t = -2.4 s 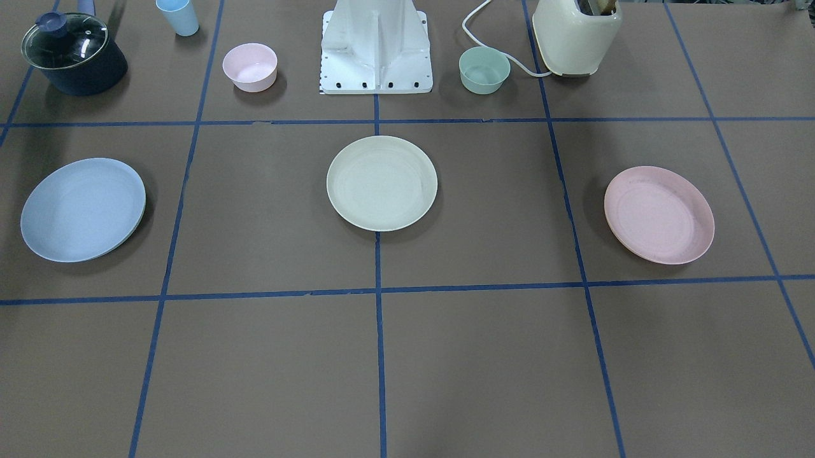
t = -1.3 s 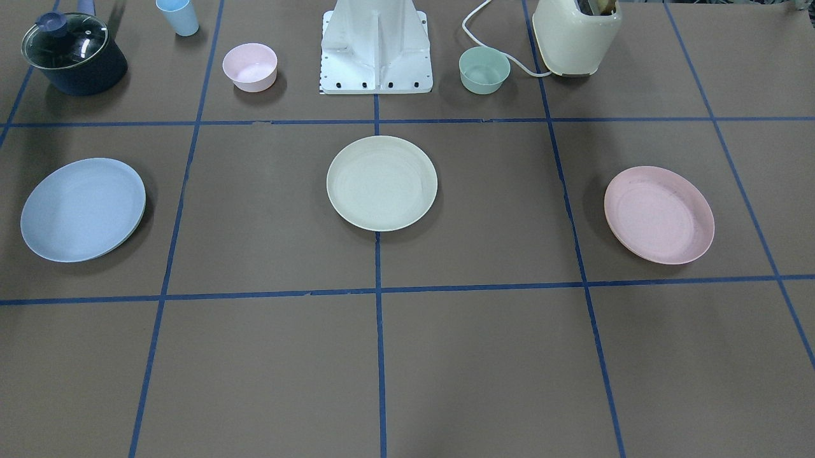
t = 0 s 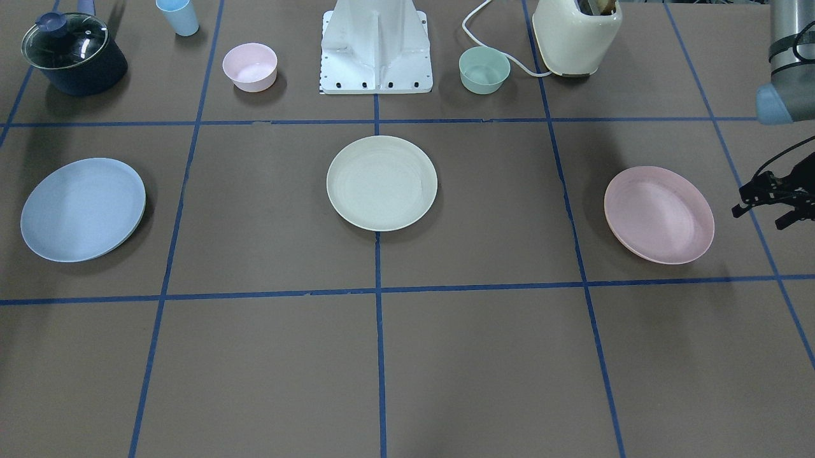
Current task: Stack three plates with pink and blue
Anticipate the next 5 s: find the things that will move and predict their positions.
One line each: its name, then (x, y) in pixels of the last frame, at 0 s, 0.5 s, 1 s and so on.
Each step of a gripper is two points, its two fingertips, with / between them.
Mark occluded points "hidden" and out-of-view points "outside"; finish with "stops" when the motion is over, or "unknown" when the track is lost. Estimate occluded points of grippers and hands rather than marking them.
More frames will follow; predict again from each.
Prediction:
pink plate: (660, 215) (660, 215) (652, 214) (641, 213) (608, 214) (485, 198) (401, 184) (376, 174) (378, 181) stops
robot's left gripper: (776, 226)/(735, 215) (726, 227)/(689, 217) (710, 223)/(680, 215) (688, 213)/(684, 212) (662, 216)/(660, 216) (522, 195)/(521, 195) (449, 183)/(447, 182) (429, 174)/(427, 174) (431, 175)/(425, 173) (445, 165)/(416, 157) (459, 164)/(423, 152)
robot's right gripper: outside outside outside outside outside outside outside outside outside (10, 207)/outside (32, 219)/outside

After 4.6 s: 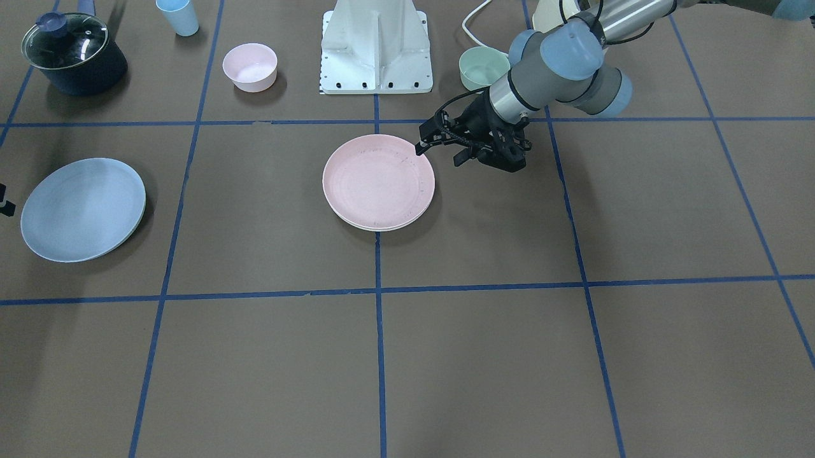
blue plate: (83, 210) (83, 210) (84, 210) (114, 218) (145, 227) (175, 235) (315, 218) (375, 186) (386, 173) stops
robot's left gripper: (451, 163)/(418, 153) (459, 164)/(424, 153) (460, 165)/(424, 153) (461, 166)/(426, 154) (463, 166)/(428, 155) (466, 163)/(430, 150) (501, 178)/(466, 166) (528, 192)/(491, 179) (529, 193)/(493, 180) (530, 194)/(494, 181) (574, 207)/(535, 192)
robot's right gripper: (19, 210)/outside (36, 222)/outside (51, 223)/(11, 231) (48, 224)/(25, 229) (42, 226)/(39, 226) (107, 234)/(105, 234) (262, 219)/(260, 219) (331, 181)/(329, 181) (337, 170)/(335, 170) (336, 170)/(319, 173) (282, 185)/(245, 187)

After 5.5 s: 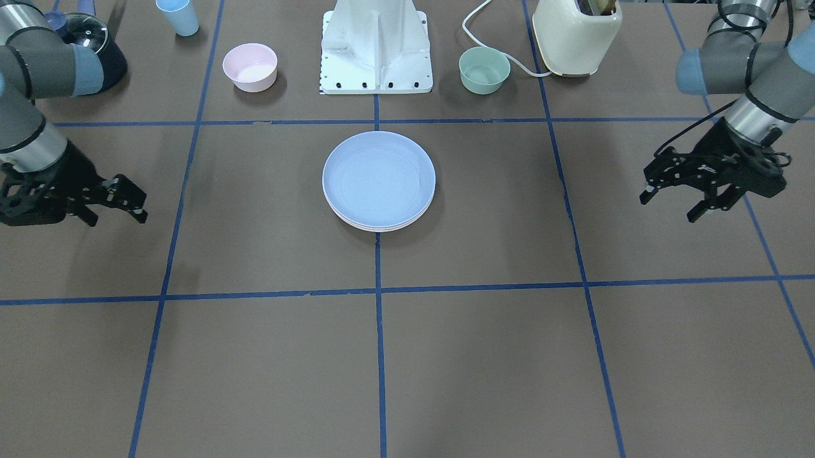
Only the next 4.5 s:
robot's left gripper: (685, 220)/(641, 203) (808, 223)/(757, 204) outside/(808, 199) outside outside outside outside outside stops
robot's right gripper: (153, 218)/(108, 220) (26, 231)/outside outside outside outside stops

